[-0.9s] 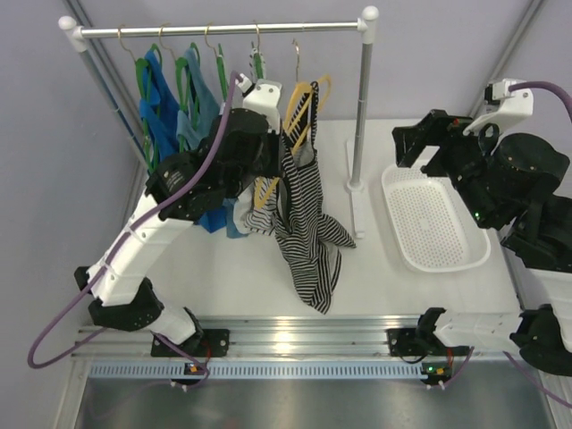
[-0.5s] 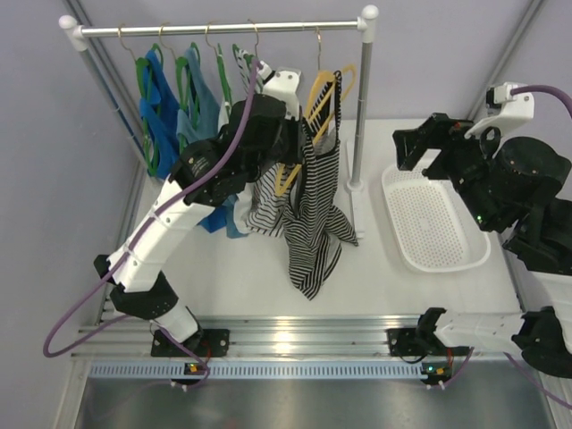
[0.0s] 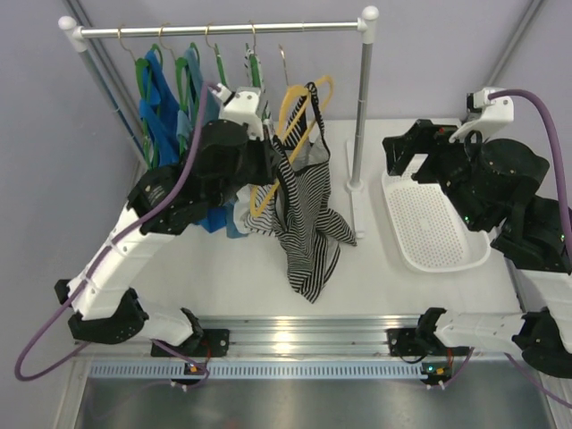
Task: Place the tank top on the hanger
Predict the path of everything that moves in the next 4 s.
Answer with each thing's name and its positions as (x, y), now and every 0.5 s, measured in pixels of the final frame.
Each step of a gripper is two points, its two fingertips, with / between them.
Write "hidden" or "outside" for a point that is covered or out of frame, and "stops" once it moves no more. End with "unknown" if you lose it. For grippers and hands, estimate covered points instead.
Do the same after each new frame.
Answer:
yellow hanger: (290, 136) (300, 133) (308, 127) (295, 125) (297, 125) (307, 112) (302, 100) (298, 103) (300, 109)
black and white striped tank top: (308, 208) (308, 208) (310, 206) (310, 202) (301, 200) (299, 193) (305, 183) stops
robot's left gripper: (277, 156)/(279, 156) (284, 167)/(286, 168) (296, 143)/(298, 143) (293, 137)/(295, 137) (268, 137)/(270, 137) (301, 132)/(303, 133) (291, 114)/(293, 115) (289, 116)/(294, 116) (277, 119)/(293, 121)
robot's right gripper: (387, 138)/(428, 138) (386, 138)/(427, 139) (383, 139)/(423, 139) (383, 139)/(424, 139) (380, 140)/(421, 140) (380, 142)/(421, 142) (381, 142)/(422, 142) (378, 147)/(420, 146) (375, 151)/(417, 150)

